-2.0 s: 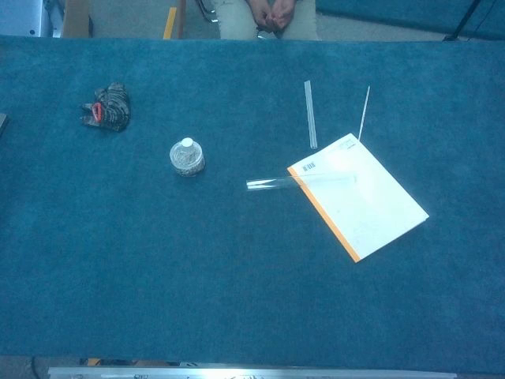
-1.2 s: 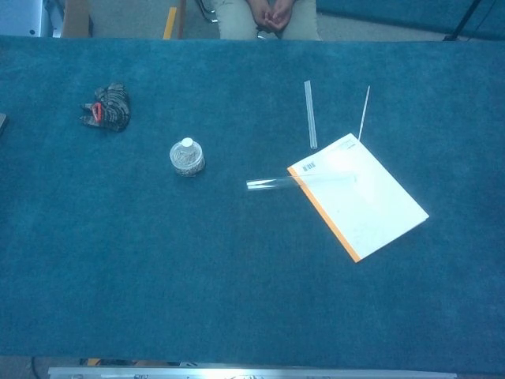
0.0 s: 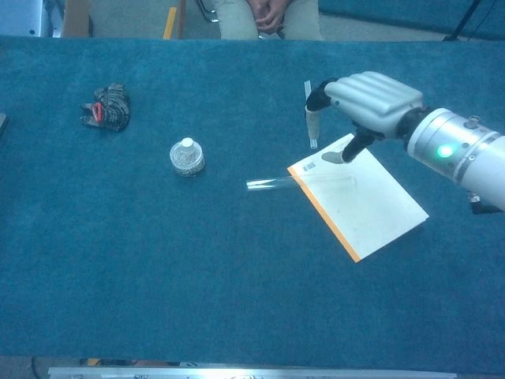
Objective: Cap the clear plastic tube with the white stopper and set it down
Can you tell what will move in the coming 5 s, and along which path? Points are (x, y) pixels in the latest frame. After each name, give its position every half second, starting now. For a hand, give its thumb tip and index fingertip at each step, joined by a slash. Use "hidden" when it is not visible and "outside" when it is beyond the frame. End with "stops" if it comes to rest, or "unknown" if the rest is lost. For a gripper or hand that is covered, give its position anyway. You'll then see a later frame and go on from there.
clear plastic tube: (301, 182) (301, 182) (301, 182) (301, 182) (300, 182) (298, 181) (301, 172) (326, 136) (375, 87) (423, 55) (436, 60)
left robot hand: outside outside outside outside outside outside outside outside (36, 123)/(55, 106) (122, 136)/(141, 118) (162, 141)/(179, 126)
right robot hand: (324, 156)/(314, 137) (310, 178)/(299, 163) (309, 184)/(298, 170) (303, 187)/(292, 173) (299, 188)/(289, 175) (297, 187)/(287, 176) (300, 180)/(291, 168) (325, 144)/(318, 131) (375, 96)/(369, 81) (424, 65)/(418, 49) (437, 70)/(431, 54)
human hand on the left: (266, 11)/(270, 28) (267, 17)/(272, 32) (267, 18)/(272, 32) (267, 18)/(272, 32) (270, 15)/(274, 29) (279, 10)/(282, 27) (275, 21)/(280, 30) stops
human hand on the right: (270, 12)/(259, 23) (267, 18)/(261, 28) (266, 18)/(261, 29) (268, 19)/(262, 30) (274, 14)/(265, 27) (278, 11)/(274, 24) (277, 18)/(273, 29) stops

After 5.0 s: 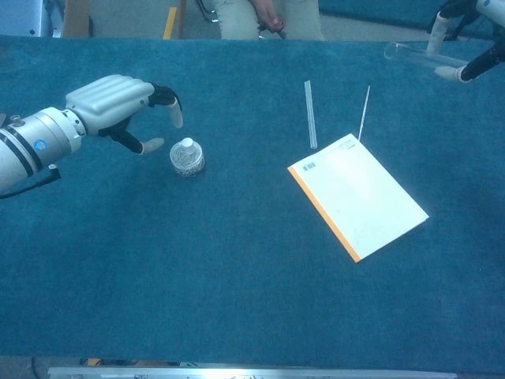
clear plastic tube: (436, 60) (445, 58) (452, 57) (456, 57) (458, 56) (462, 55) (447, 56) (368, 65) (290, 79) (239, 81) (211, 69)
white stopper: (188, 146) (188, 146) (188, 146) (188, 146) (188, 146) (187, 147) (179, 133) (131, 84) (93, 35) (73, 0) (84, 2)
left robot hand: (162, 141)/(179, 126) (181, 148)/(196, 135) (182, 150)/(199, 136) (182, 149)/(197, 137) (181, 148)/(195, 139) (181, 150)/(194, 143) (177, 138)/(185, 128) (128, 90)/(139, 78) (91, 40)/(100, 29) (70, 1)/(80, 0) (80, 1)/(90, 0)
right robot hand: (437, 70)/(431, 54) (446, 67)/(441, 51) (453, 67)/(448, 50) (456, 66)/(451, 50) (458, 66)/(453, 49) (461, 65)/(456, 48) (448, 66)/(443, 49) (372, 75)/(367, 62) (296, 90)/(290, 76) (243, 92)/(240, 79) (214, 81)/(211, 68)

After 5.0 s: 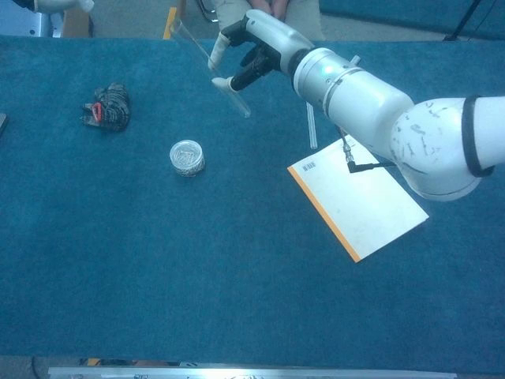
clear plastic tube: (211, 69) (188, 67) (174, 72) (166, 74) (166, 75) (166, 77) (164, 79) (164, 77) (192, 67) (253, 74) (311, 114)
white stopper: (84, 2) (104, 0) (114, 7) (120, 15) (122, 17) (124, 26) (129, 28) (125, 24) (143, 27) (198, 51) (253, 122)
left robot hand: (80, 1)/(90, 0) (95, 0)/(109, 0) (109, 8)/(120, 2) (118, 20)/(128, 6) (119, 21)/(129, 8) (122, 31)/(130, 18) (128, 33)/(137, 21) (121, 28)/(137, 9) (89, 24)/(100, 0) (42, 16)/(49, 0) (16, 27)/(20, 0)
right robot hand: (214, 81)/(211, 68) (189, 77)/(188, 65) (177, 82)/(175, 69) (168, 84)/(167, 73) (170, 86)/(169, 74) (169, 87)/(167, 75) (166, 87)/(165, 74) (166, 84)/(165, 73) (195, 75)/(192, 64) (257, 80)/(252, 68) (311, 119)/(306, 109)

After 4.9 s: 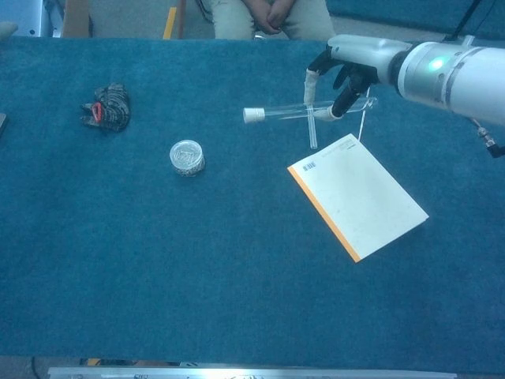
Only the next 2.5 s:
clear plastic tube: (314, 109) (300, 134) (291, 151) (290, 156) stops
white stopper: (254, 115) (248, 149) (243, 171) (241, 173) stops
translucent glue stick: (311, 114) (311, 114) (310, 114) (306, 115) (301, 118) (301, 118)
right robot hand: (314, 114)/(309, 104) (299, 138)/(294, 128) (289, 152)/(278, 129) (311, 128)/(290, 81) (344, 93)/(324, 38) outside

